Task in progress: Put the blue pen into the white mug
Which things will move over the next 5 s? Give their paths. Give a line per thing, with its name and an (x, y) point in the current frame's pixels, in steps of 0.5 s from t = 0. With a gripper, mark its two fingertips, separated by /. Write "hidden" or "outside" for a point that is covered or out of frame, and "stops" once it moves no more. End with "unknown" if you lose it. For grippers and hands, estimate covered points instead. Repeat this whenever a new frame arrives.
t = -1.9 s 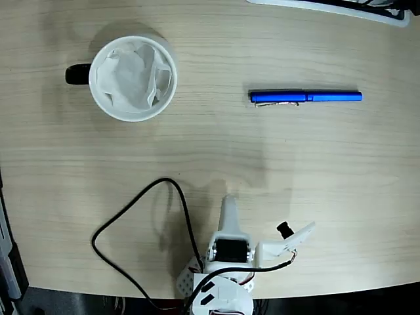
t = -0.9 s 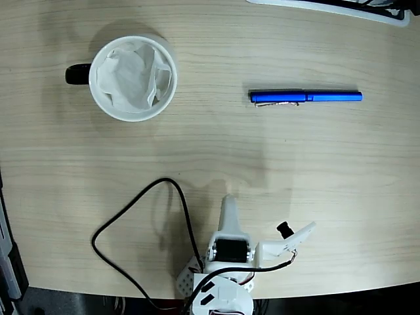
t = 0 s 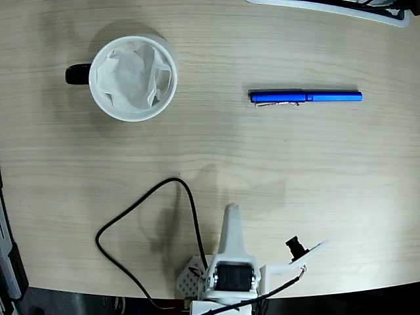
blue pen: (306, 96) (306, 96) (306, 96) (306, 96) (306, 96) (306, 96) (306, 97) (307, 103) (309, 116) (309, 120) (309, 123)
gripper: (231, 204)/(231, 204) (264, 187)/(264, 187) (287, 139)/(287, 138) (289, 132)/(295, 108) (293, 130)/(297, 89) (290, 129)/(294, 85) (280, 127)/(282, 93) (280, 123)/(280, 114) (280, 123)/(280, 116) (280, 123)/(280, 119) (288, 122)/(289, 118)

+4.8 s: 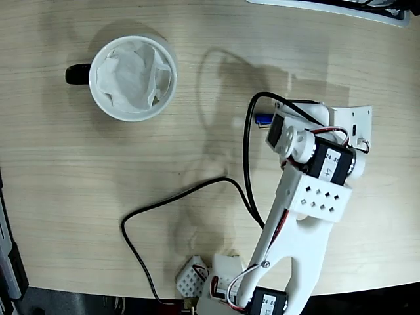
blue pen: (309, 121) (309, 125) (309, 127) (309, 127) (310, 129) (311, 136) (312, 133) (300, 128) (278, 122) (229, 116) (174, 110)
gripper: (282, 123)/(283, 119) (285, 134)/(285, 130) (280, 143)/(284, 101) (278, 149)/(281, 109) (280, 141)/(282, 110) (280, 141)/(280, 134) (282, 136)/(282, 129) (274, 132)/(274, 125) (240, 123)/(241, 116) (230, 104)/(233, 97) (173, 77)/(177, 72)

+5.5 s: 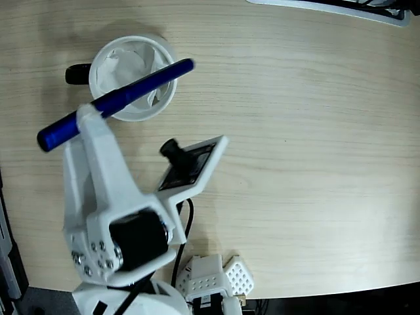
blue pen: (116, 104) (101, 115) (85, 125) (98, 95) (109, 67) stops
gripper: (74, 114)/(81, 111) (48, 140)/(54, 136) (53, 135)/(59, 130) (73, 123)/(91, 112) (125, 172)/(125, 172) (226, 169)/(226, 169) (231, 194)/(231, 194) stops

